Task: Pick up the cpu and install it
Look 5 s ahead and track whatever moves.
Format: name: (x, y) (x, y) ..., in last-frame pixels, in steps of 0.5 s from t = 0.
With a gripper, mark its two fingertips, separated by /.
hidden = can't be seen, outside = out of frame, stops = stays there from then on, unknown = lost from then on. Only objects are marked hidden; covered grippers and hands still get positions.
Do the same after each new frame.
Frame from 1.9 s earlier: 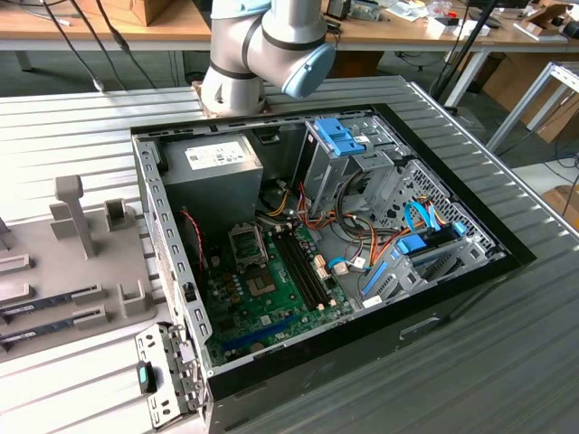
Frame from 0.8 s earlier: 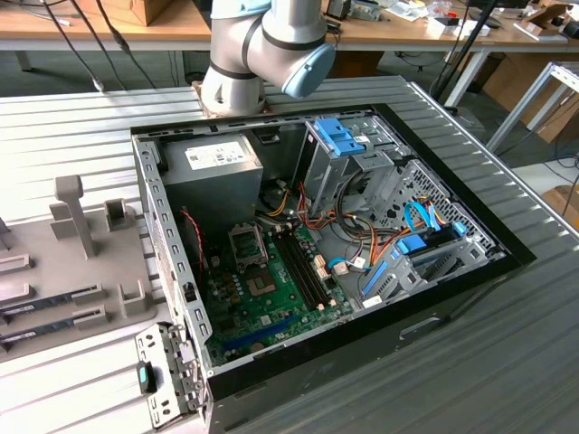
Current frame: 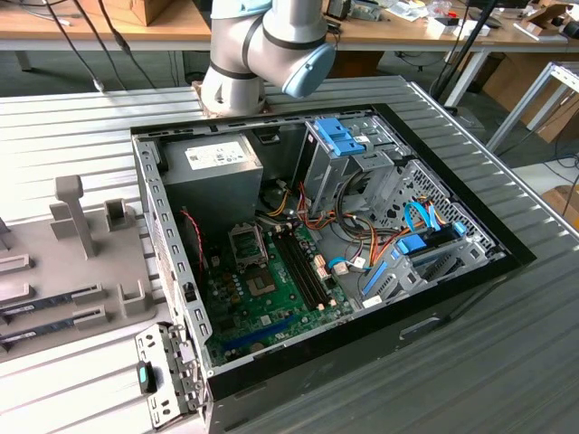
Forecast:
gripper: outside outside outside outside outside outside outside (4, 158)/outside (10, 158)/outside (15, 157)/outside (22, 156)/outside

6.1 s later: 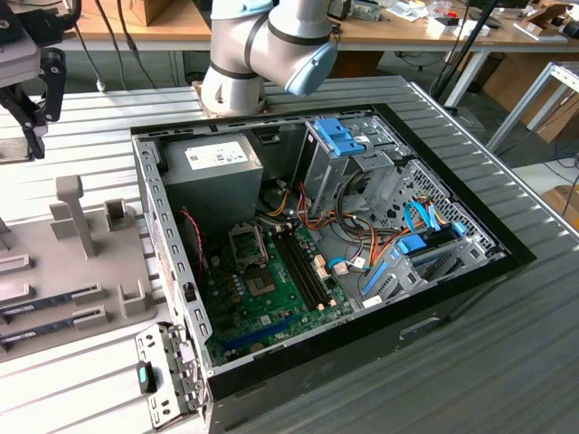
square silver CPU chip: (11, 150) (17, 150) (23, 150) (28, 149) (35, 149) (42, 148) (48, 148) (55, 147) (62, 146) (69, 146) (74, 146)
gripper: (37, 155)/outside (44, 154)/outside (49, 153)/(4, 158) (54, 153)/(9, 158) (59, 153)/(14, 158) (65, 153)/(22, 158) (72, 152)/(29, 157) (79, 152)/(37, 156) (87, 151)/(45, 156) (92, 151)/(51, 156) (97, 151)/(55, 155)

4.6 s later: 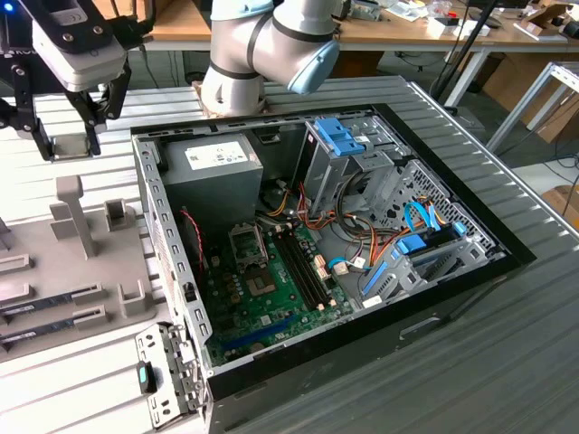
square silver CPU chip: (71, 146) (75, 146) (79, 146) (83, 146) (88, 145) (93, 145) (98, 145) (102, 145) (107, 144) (113, 144) (118, 144)
gripper: (93, 151)/(52, 156) (97, 151)/(56, 155) (102, 150)/(61, 155) (106, 150)/(66, 155) (111, 150)/(71, 155) (115, 150)/(75, 154) (119, 150)/(79, 154) (123, 149)/(84, 154) (129, 149)/(90, 153) (134, 149)/(95, 153) (138, 148)/(100, 153)

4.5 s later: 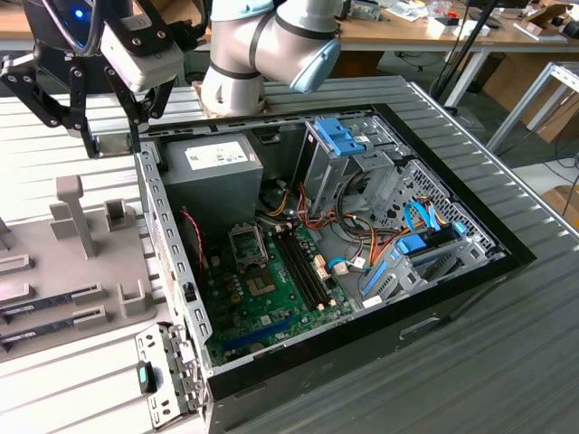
square silver CPU chip: (113, 144) (118, 144) (122, 144) (126, 143) (131, 143) (135, 142) (138, 142) (141, 142) (144, 141) stops
gripper: (134, 149)/(95, 153) (138, 148)/(100, 153) (142, 148)/(104, 152) (147, 148)/(109, 152) (150, 147)/(113, 151) (155, 147)/(118, 151) (158, 146)/(121, 151) (160, 146)/(124, 150) (163, 146)/(127, 150) (166, 146)/(130, 150) (169, 146)/(133, 150)

